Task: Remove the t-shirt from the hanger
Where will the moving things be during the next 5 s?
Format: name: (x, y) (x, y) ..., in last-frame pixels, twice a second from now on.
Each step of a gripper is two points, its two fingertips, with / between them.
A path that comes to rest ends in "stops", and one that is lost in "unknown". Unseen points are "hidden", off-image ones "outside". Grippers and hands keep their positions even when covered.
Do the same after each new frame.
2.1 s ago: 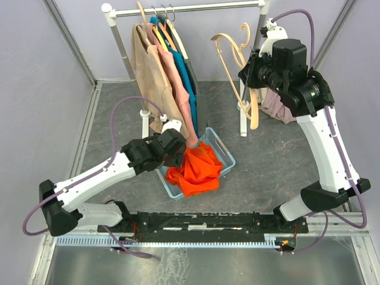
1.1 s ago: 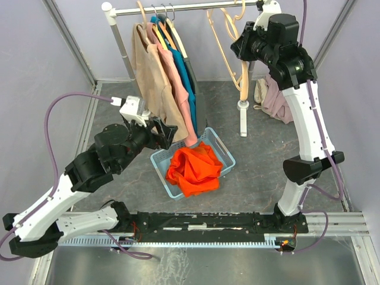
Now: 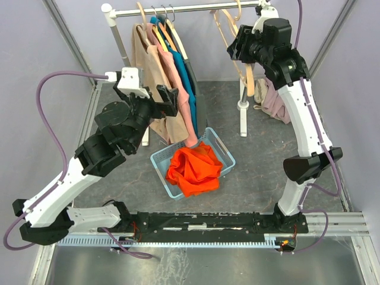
cream hanger with metal hook: (179, 50) (179, 50) (179, 50) (179, 50) (179, 50) (180, 50) (182, 48) (186, 48) (190, 48) (196, 47) (201, 45)
dark gray t-shirt: (192, 86) (192, 86) (192, 86) (192, 86) (192, 86) (192, 85) (193, 84) (195, 82) (201, 82) (205, 81) (209, 81)
robot's left gripper: (149, 87)/(176, 89) (141, 86)/(169, 85) (144, 93)/(171, 93) (140, 98)/(166, 98) (139, 98)/(165, 98) (138, 100)/(163, 100) (137, 100)/(162, 100) (137, 100)/(163, 99) (150, 92)/(176, 92) (151, 89)/(177, 88) (152, 70)/(180, 68)
robot's right gripper: (230, 49)/(242, 50) (245, 43)/(261, 44) (213, 49)/(228, 46) (191, 59)/(205, 56) (186, 61)/(199, 58) (184, 61)/(196, 58) (184, 57)/(191, 56) (187, 53)/(189, 52) (192, 49)/(195, 48) (194, 45)/(197, 44) (199, 46)/(202, 45)

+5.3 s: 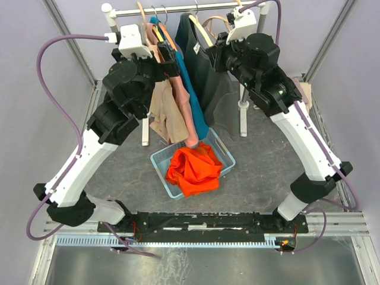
cream hanger with metal hook: (205, 44) (222, 46) (230, 48) (227, 51) (227, 52) stops
dark gray t-shirt: (211, 81) (224, 89) (233, 94) (232, 97) (232, 98) (232, 98) (232, 98) (232, 98) (233, 97) (229, 96) (227, 96)
robot's left gripper: (146, 54)/(173, 50) (171, 36)/(195, 38) (196, 32)/(217, 38) (196, 31)/(217, 36) (197, 30)/(217, 35) (200, 34)/(218, 37) (202, 34)/(217, 37) (209, 36)/(210, 36) (214, 31)/(214, 31) (225, 46)/(225, 46) (212, 45)/(227, 51)
robot's right gripper: (208, 49)/(211, 48) (228, 63)/(231, 62) (240, 66)/(243, 65) (238, 69)/(241, 68) (238, 69)/(241, 68) (239, 69)/(242, 68) (239, 69)/(242, 68) (238, 70)/(241, 69) (239, 68)/(242, 67) (234, 66)/(237, 65) (232, 68)/(235, 67)

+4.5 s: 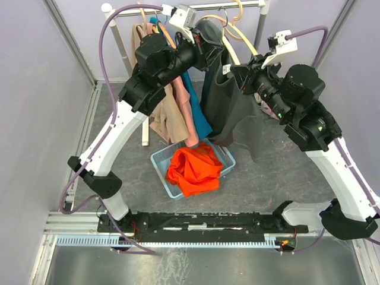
cream hanger with metal hook: (224, 52) (224, 53) (225, 54) (226, 55) (225, 56) (224, 57) (223, 57) (220, 55) (218, 53) stops
robot's left gripper: (224, 47)/(224, 47) (210, 45)/(226, 51) (210, 37)/(228, 47) (212, 28)/(230, 39) (215, 28)/(232, 40) (222, 32)/(226, 35) (221, 29)/(221, 29) (213, 27)/(213, 27) (211, 23)/(211, 23) (211, 23)/(211, 23) (200, 14)/(200, 14)
robot's right gripper: (234, 66)/(237, 65) (232, 68)/(235, 67) (231, 68)/(234, 67) (234, 70)/(237, 69) (232, 72)/(235, 71) (230, 74)/(233, 73) (228, 71)/(237, 68) (239, 83)/(255, 78) (254, 110)/(270, 106) (254, 114)/(257, 113) (261, 125)/(261, 125)

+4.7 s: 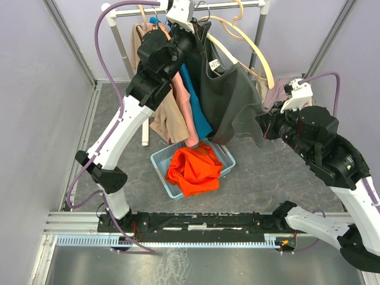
cream hanger with metal hook: (217, 52) (216, 51) (215, 50) (215, 50) (219, 53) (218, 60) (216, 72) (225, 85) (225, 87) (227, 91) (230, 94)
dark gray t-shirt: (224, 93) (224, 93) (224, 93) (224, 94) (222, 96) (214, 97) (206, 99) (208, 104) (207, 106) (209, 107) (210, 107)
robot's left gripper: (208, 22)/(208, 22) (198, 12)/(198, 12) (199, 14)/(199, 14) (201, 16)/(201, 16) (200, 17)/(200, 17) (202, 18)/(202, 18) (206, 39)/(206, 39) (221, 55)/(221, 55) (221, 56)/(221, 56) (221, 60)/(221, 60) (225, 62)/(225, 62)
robot's right gripper: (257, 116)/(257, 116) (259, 132)/(259, 132) (251, 123)/(264, 121) (253, 108)/(257, 107) (258, 118)/(258, 118) (255, 124)/(259, 124) (271, 81)/(284, 80) (228, 74)/(244, 70) (222, 79)/(236, 75) (223, 82)/(231, 80) (221, 83)/(231, 80)

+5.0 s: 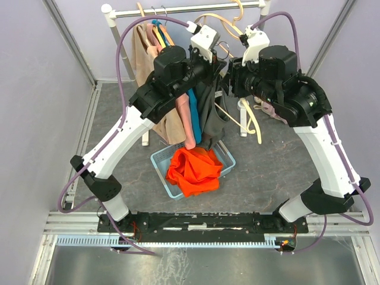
cream hanger with metal hook: (230, 94) (234, 96) (237, 98) (240, 98) (240, 97) (247, 99) (258, 102) (264, 97) (243, 72) (226, 60) (219, 50)
dark gray t-shirt: (210, 107) (212, 107) (213, 105) (215, 101) (214, 101) (213, 97) (211, 96) (208, 99) (208, 107) (208, 112) (206, 114)
robot's left gripper: (225, 62)/(225, 62) (227, 62)/(227, 62) (217, 60)/(230, 68) (213, 74)/(226, 83) (222, 76)/(230, 83) (217, 66)/(217, 66) (208, 44)/(208, 44) (206, 52)/(206, 52) (205, 68)/(205, 68) (205, 74)/(205, 74) (196, 78)/(196, 78)
robot's right gripper: (221, 83)/(231, 80) (225, 83)/(227, 82) (231, 85)/(234, 84) (236, 83)/(238, 82) (234, 82)/(237, 81) (236, 82)/(238, 82) (261, 95)/(264, 95) (269, 90)/(272, 89) (245, 63)/(248, 62) (226, 51)/(228, 50) (215, 40)/(217, 40)

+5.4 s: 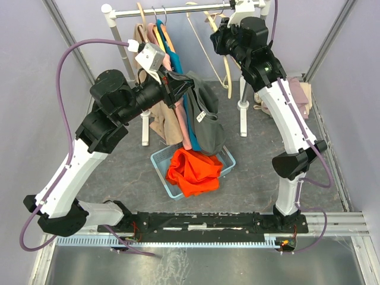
cream hanger with metal hook: (213, 43) (214, 45) (217, 47) (220, 46) (218, 45) (218, 45) (216, 48) (217, 48) (217, 49) (215, 50) (212, 50)
dark gray t-shirt: (205, 115) (204, 112) (203, 107) (201, 98) (196, 113) (188, 145) (186, 159) (187, 161) stops
robot's left gripper: (196, 79)/(196, 79) (196, 73)/(196, 73) (196, 60)/(196, 60) (199, 32)/(199, 32) (186, 45)/(186, 45) (185, 111)/(185, 111) (188, 141)/(188, 141) (200, 162)/(200, 162) (199, 169)/(204, 171) (194, 140)/(209, 145) (158, 113)/(181, 113)
robot's right gripper: (213, 36)/(215, 36) (211, 37)/(217, 37) (217, 35)/(228, 34) (246, 45)/(258, 42) (245, 61)/(256, 58) (256, 82)/(265, 80) (249, 92)/(262, 90) (248, 89)/(266, 88) (245, 82)/(263, 80) (234, 63)/(251, 60) (201, 63)/(217, 58)

